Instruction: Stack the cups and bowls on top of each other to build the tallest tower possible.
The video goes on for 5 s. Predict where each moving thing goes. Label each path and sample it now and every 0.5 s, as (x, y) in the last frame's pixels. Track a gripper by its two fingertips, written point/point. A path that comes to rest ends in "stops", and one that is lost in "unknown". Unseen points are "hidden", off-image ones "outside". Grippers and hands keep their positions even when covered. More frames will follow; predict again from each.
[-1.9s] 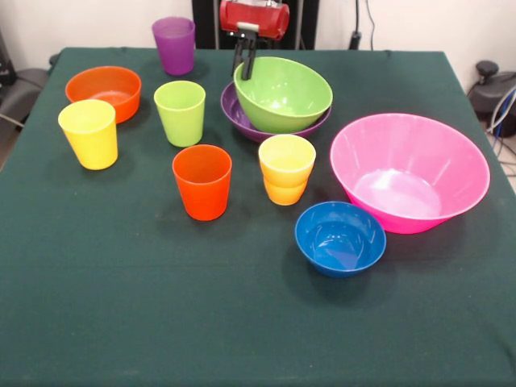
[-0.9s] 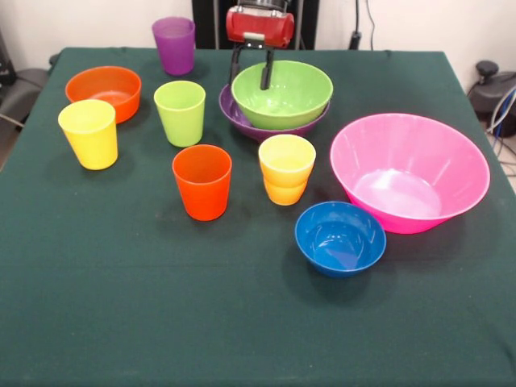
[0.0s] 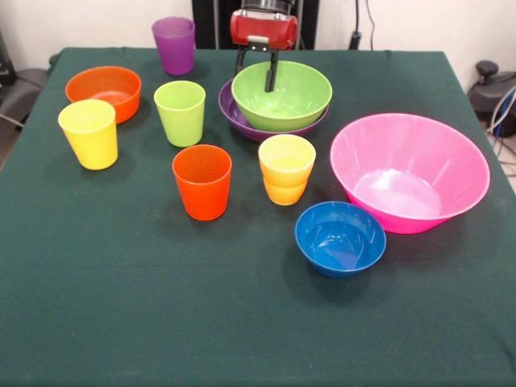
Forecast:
green bowl: (281, 96) (282, 96) (284, 95) (289, 95) (292, 95) (292, 95) (292, 95) (295, 96) (308, 95) (316, 94) (314, 82)
shallow purple bowl: (273, 109) (273, 109) (275, 109) (279, 109) (281, 109) (281, 109) (282, 109) (284, 109) (297, 112) (306, 111) (307, 110)
gripper: (266, 90)/(244, 86) (267, 89)/(244, 86) (271, 86)/(248, 83) (274, 79)/(250, 76) (276, 77)/(252, 75) (276, 76)/(252, 74) (277, 75)/(253, 73) (279, 73)/(254, 71) (268, 71)/(268, 71) (275, 70)/(275, 70) (276, 57)/(276, 57)

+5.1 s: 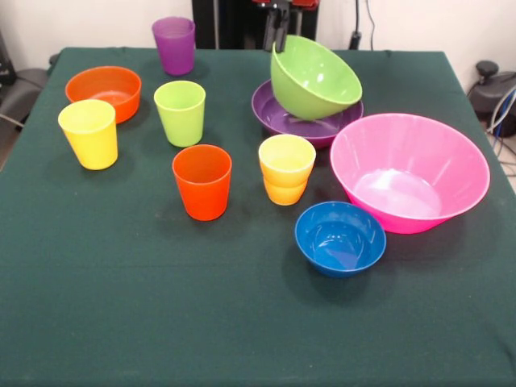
green bowl: (314, 79) (307, 54) (291, 20) (291, 4) (283, 0) (277, 0) (226, 0) (170, 0) (165, 13) (178, 25) (184, 32)
gripper: (276, 51)/(276, 51) (272, 16)/(272, 16) outside outside outside outside outside outside outside outside outside

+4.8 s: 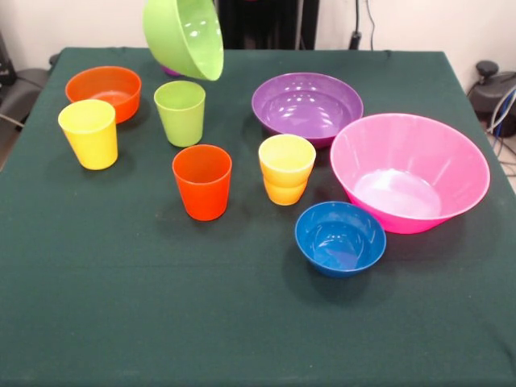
green bowl: (184, 31) (185, 33) (183, 38) (183, 42) (185, 43) (193, 46) (208, 50) (217, 52) (220, 52) (219, 51) (213, 50)
green cup: (181, 113) (181, 113) (181, 113) (181, 113) (182, 113) (188, 110) (197, 104) stops

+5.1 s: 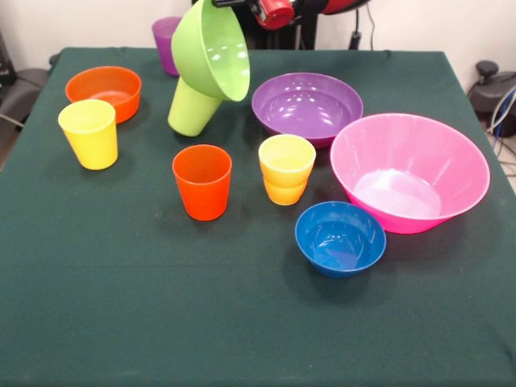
green bowl: (211, 49) (201, 47) (193, 46) (196, 48) (198, 49) (192, 51) (188, 50) (192, 49) (213, 45) (224, 43) (221, 47)
green cup: (196, 102) (192, 101) (189, 101) (189, 101) (190, 102) (186, 103) (177, 105) stops

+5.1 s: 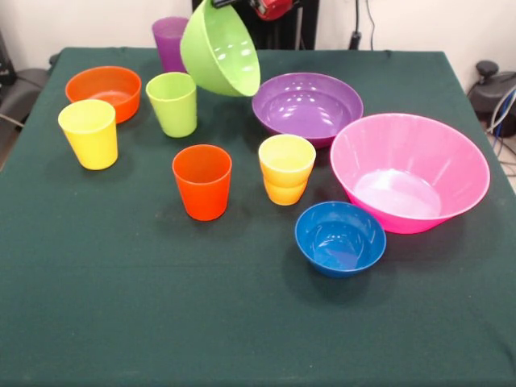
green bowl: (220, 48) (209, 53) (209, 47) (203, 39) (189, 29) (179, 29) (183, 36) (188, 41) (192, 53) (195, 61) (196, 62)
purple cup: (174, 45) (174, 45) (174, 45) (172, 45) (167, 44) (162, 44) (164, 44) (169, 45) stops
gripper: (208, 4)/(208, 4) (207, 6)/(207, 6) outside outside outside outside outside outside (201, 10)/(201, 10) (203, 17)/(203, 17) (203, 17)/(203, 17)

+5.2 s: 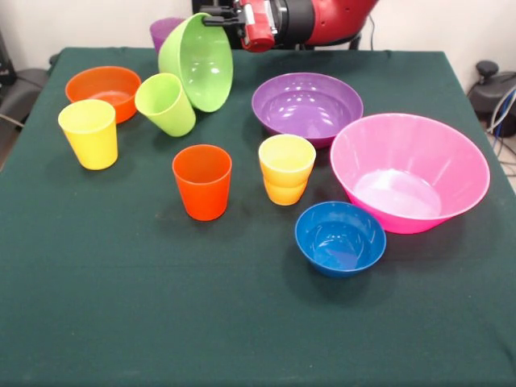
green bowl: (196, 62) (200, 63) (203, 62) (208, 64) (216, 70) (222, 77) (227, 77) (230, 76) (229, 75) (233, 76) (237, 77)
green cup: (165, 104) (167, 104) (168, 104) (169, 104) (170, 104) (169, 105) (173, 105) (175, 105) (174, 105) (176, 106) (178, 107)
gripper: (203, 17)/(203, 17) (207, 18)/(207, 18) (210, 17)/(210, 17) (217, 15)/(217, 15) (224, 28)/(224, 28) (229, 31)/(229, 31) (235, 31)/(235, 31) (239, 30)/(239, 30) (239, 27)/(239, 27) (245, 27)/(245, 27) (253, 29)/(253, 29)

